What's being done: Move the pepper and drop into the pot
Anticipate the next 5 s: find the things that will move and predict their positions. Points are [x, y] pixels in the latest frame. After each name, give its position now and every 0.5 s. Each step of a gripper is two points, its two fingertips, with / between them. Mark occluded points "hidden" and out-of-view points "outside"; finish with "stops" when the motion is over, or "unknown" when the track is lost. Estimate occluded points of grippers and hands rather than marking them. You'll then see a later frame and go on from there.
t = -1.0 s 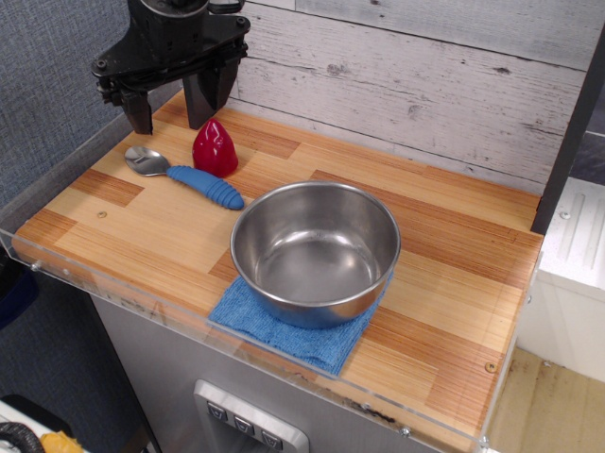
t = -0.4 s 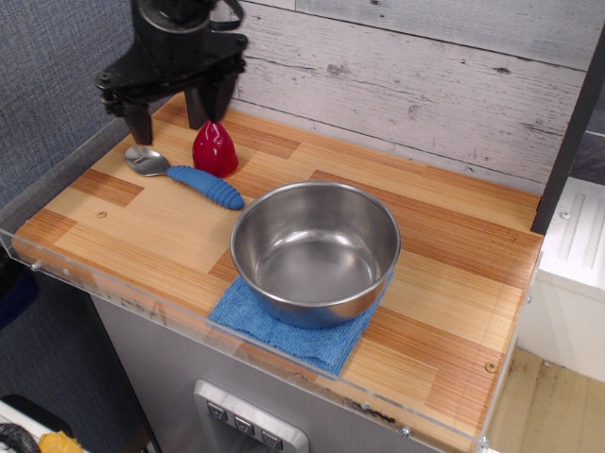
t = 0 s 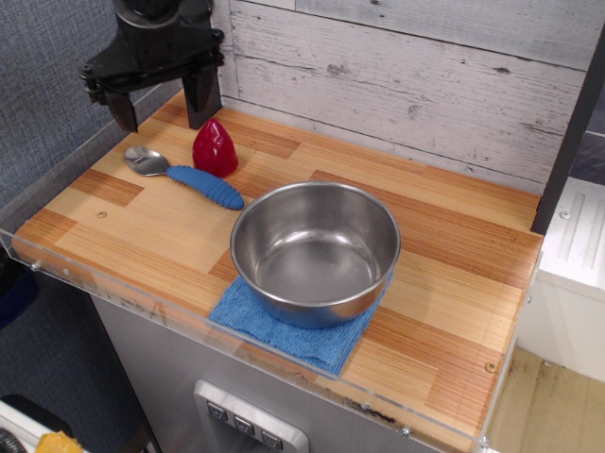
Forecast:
red toy pepper: [215, 150] [215, 150] [215, 150] [209, 148] [210, 141] [211, 138] [214, 128] [211, 90] [232, 93] [264, 155] [298, 210]
black robot gripper: [130, 130]/[199, 110] [137, 133]/[200, 110] [164, 145]/[226, 126] [170, 164]/[230, 148] [186, 157]/[232, 144] [189, 154]/[233, 143] [190, 144]/[237, 131] [187, 107]/[237, 92] [203, 112]/[259, 97] [232, 168]/[292, 164] [264, 218]/[320, 225]

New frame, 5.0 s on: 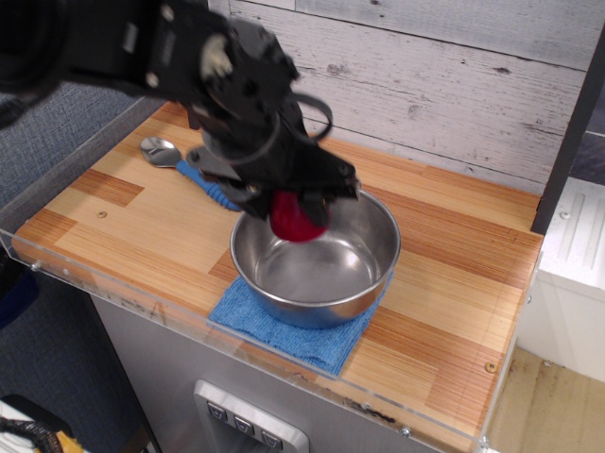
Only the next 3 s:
red toy pepper: [298, 210] [299, 250] [294, 260] [302, 261] stops
black robot gripper: [264, 218]/[320, 225] [267, 257]/[321, 267] [263, 265]/[318, 275] [252, 254]/[324, 264] [244, 229]/[323, 236] [218, 132]/[306, 135] [201, 106]/[293, 106]

